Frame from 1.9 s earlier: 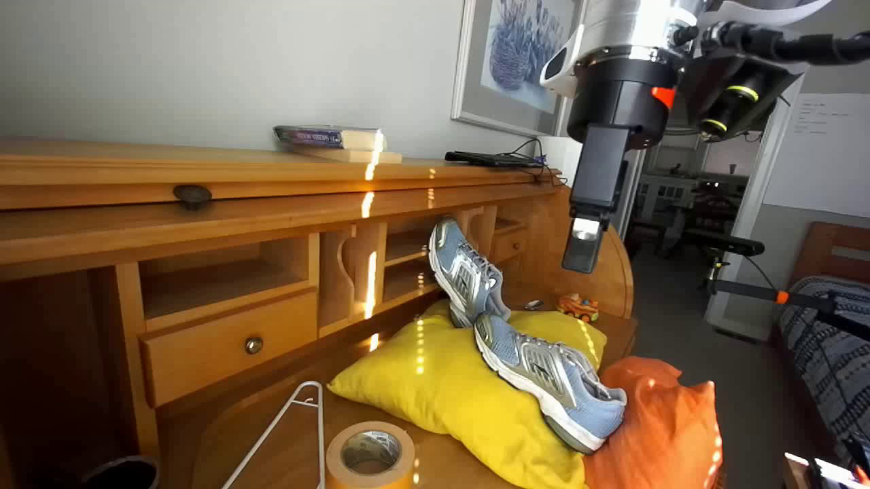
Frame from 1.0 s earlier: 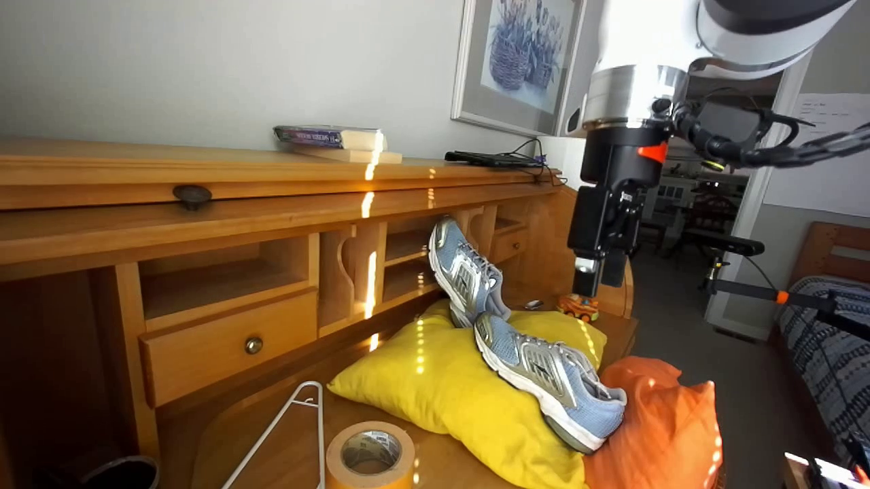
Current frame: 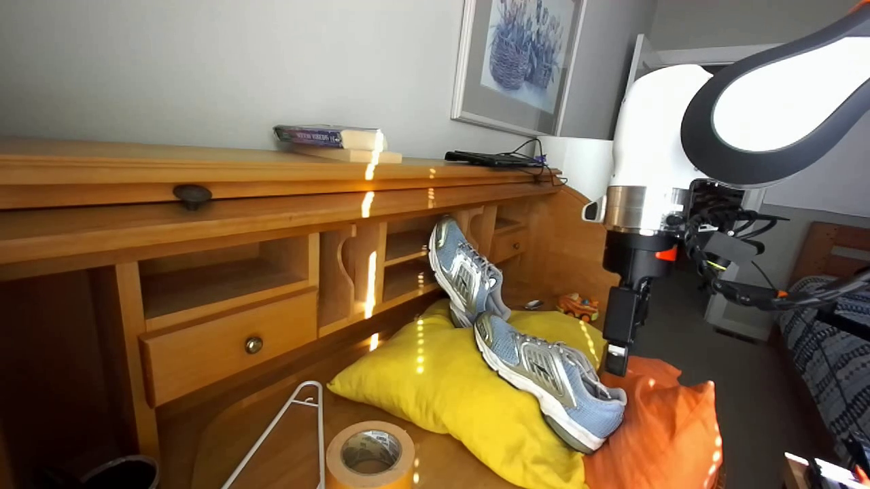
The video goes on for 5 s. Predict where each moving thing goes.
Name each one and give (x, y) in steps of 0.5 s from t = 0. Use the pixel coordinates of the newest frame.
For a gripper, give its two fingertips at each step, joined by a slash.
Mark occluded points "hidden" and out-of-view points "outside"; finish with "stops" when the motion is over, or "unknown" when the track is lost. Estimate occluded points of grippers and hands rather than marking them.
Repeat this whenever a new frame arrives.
blue and white sneaker: (549, 380) (549, 380) (549, 380) (548, 381) (545, 384) (543, 378) (545, 351) (546, 313) (536, 261) (526, 225) (524, 225)
gripper: (628, 351)/(616, 373) (632, 363)/(620, 387) (616, 379)/(603, 407) (591, 385)/(577, 415) (579, 405)/(571, 420) (568, 400)/(566, 402) (569, 365)/(567, 367) (582, 326)/(582, 328) (570, 263)/(570, 265) (561, 231)/(560, 233) (561, 232)/(560, 234)

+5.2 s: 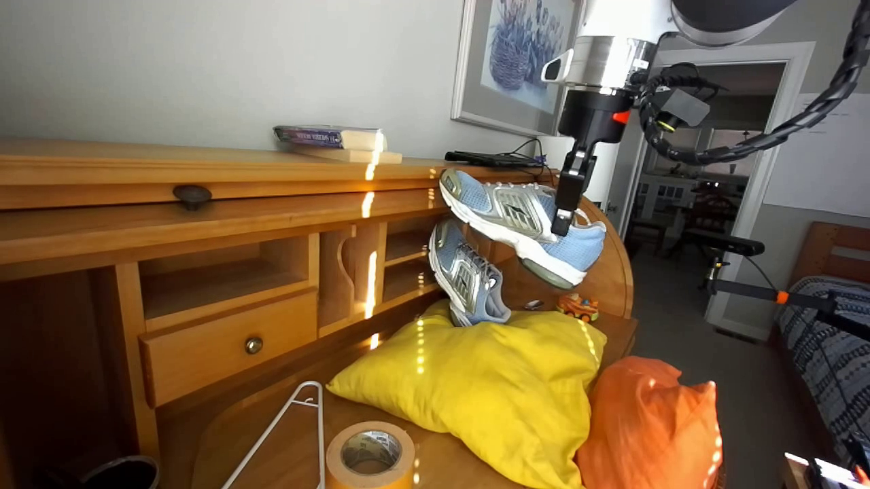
blue and white sneaker: (523, 225) (508, 186) (491, 160) (475, 150) (459, 143) (445, 137) (436, 139) (430, 139) (424, 137) (418, 138) (415, 137)
gripper: (560, 231)/(559, 233) (542, 193)/(541, 194) (524, 164)/(522, 165) (504, 158)/(503, 159) (488, 145)/(487, 145) (473, 143)/(472, 143) (459, 139)/(457, 140) (446, 131)/(444, 131) (434, 127)/(432, 128) (427, 123)/(420, 126) (427, 87)/(404, 88)

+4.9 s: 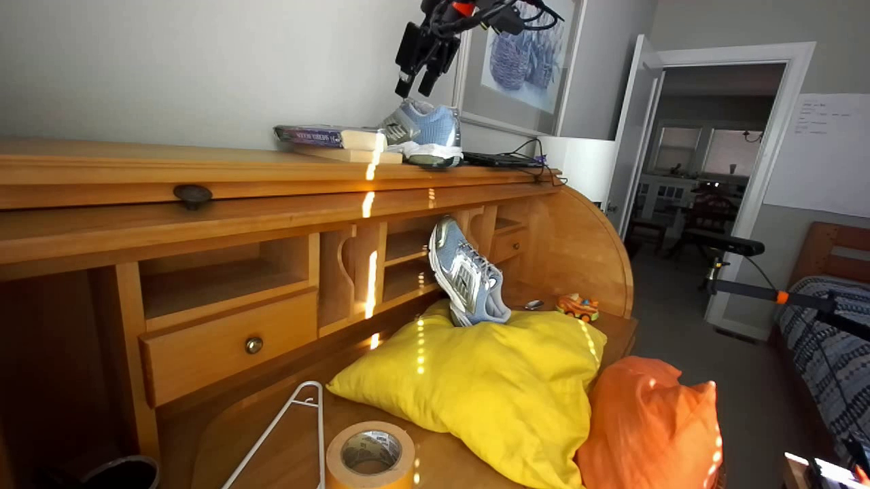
gripper: (424, 93)/(403, 95) (468, 72)/(440, 68) (541, 127)/(514, 124) (568, 197)/(549, 202) (559, 259)/(544, 274) (542, 282)/(528, 304) (534, 281)/(518, 302) (519, 289)/(502, 310) (501, 288)/(483, 309) (501, 288)/(482, 308) (493, 297)/(481, 308)

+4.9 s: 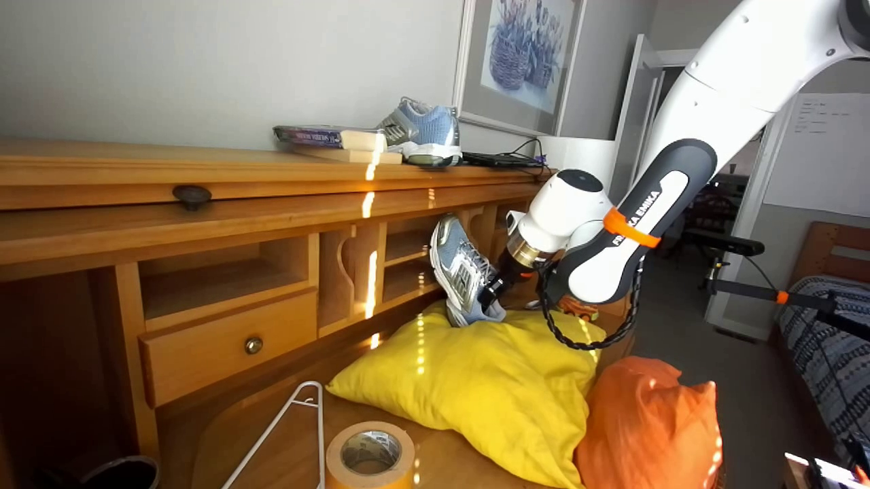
blue and white sneaker: (464, 276) (462, 274) (462, 272) (472, 264) (494, 269) (519, 278) (535, 263) (540, 231) (552, 255) (567, 309) (571, 351)
gripper: (494, 297)/(481, 309) (489, 302)/(485, 305) (489, 301)/(485, 303) (506, 287)/(503, 289) (527, 269)/(523, 271) (543, 258)/(539, 261) (550, 227)/(546, 229) (557, 194)/(553, 196) (561, 156)/(557, 157) (553, 110)/(549, 110) (550, 92)/(546, 93)

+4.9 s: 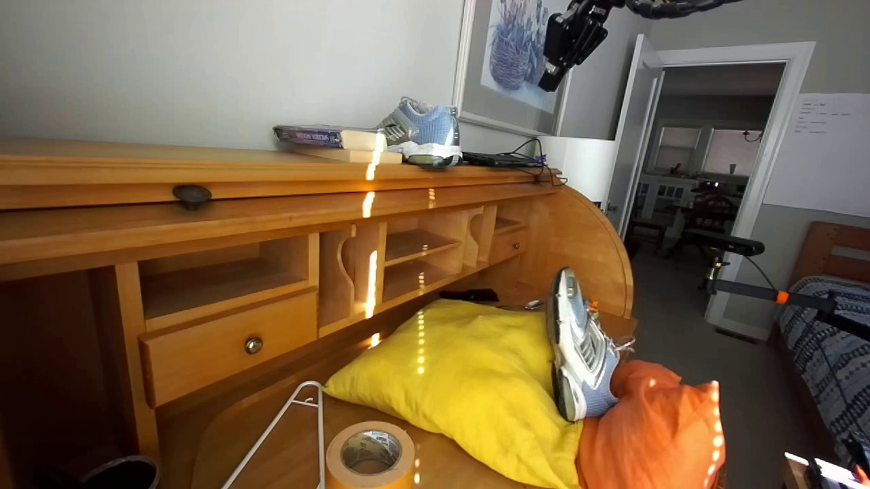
blue and white sneaker: (579, 348) (552, 359) (552, 359) (552, 359) (552, 359) (552, 359) (552, 359) (552, 359) (551, 357) (548, 353) (545, 349)
gripper: (549, 88)/(545, 88) (569, 143)/(555, 146) (608, 205)/(578, 215) (622, 265)/(591, 280) (610, 308)/(580, 322) (607, 333)/(577, 349) (601, 345)/(569, 361) (594, 349)/(560, 365) (588, 351)/(555, 367) (571, 360)/(555, 369) (560, 363)/(554, 367)

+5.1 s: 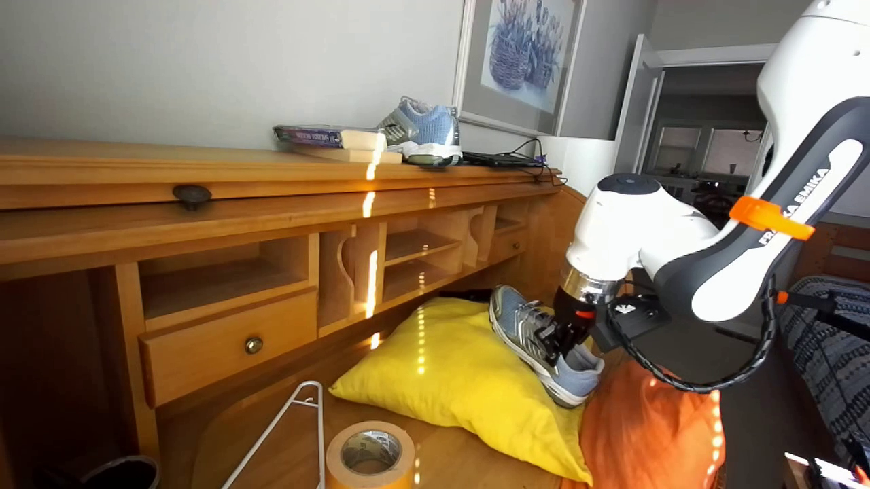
blue and white sneaker: (544, 348) (535, 318) (534, 288) (532, 270) (536, 244) (540, 211) (540, 178) (535, 149) (528, 127) (518, 120) (510, 120)
gripper: (557, 359)/(550, 362) (532, 310)/(525, 312) (529, 277)/(522, 279) (525, 259)/(519, 261) (529, 232)/(523, 235) (535, 196)/(529, 199) (537, 162)/(531, 165) (531, 133)/(525, 135) (526, 109)/(520, 111) (519, 104)/(513, 106) (504, 109)/(500, 112)

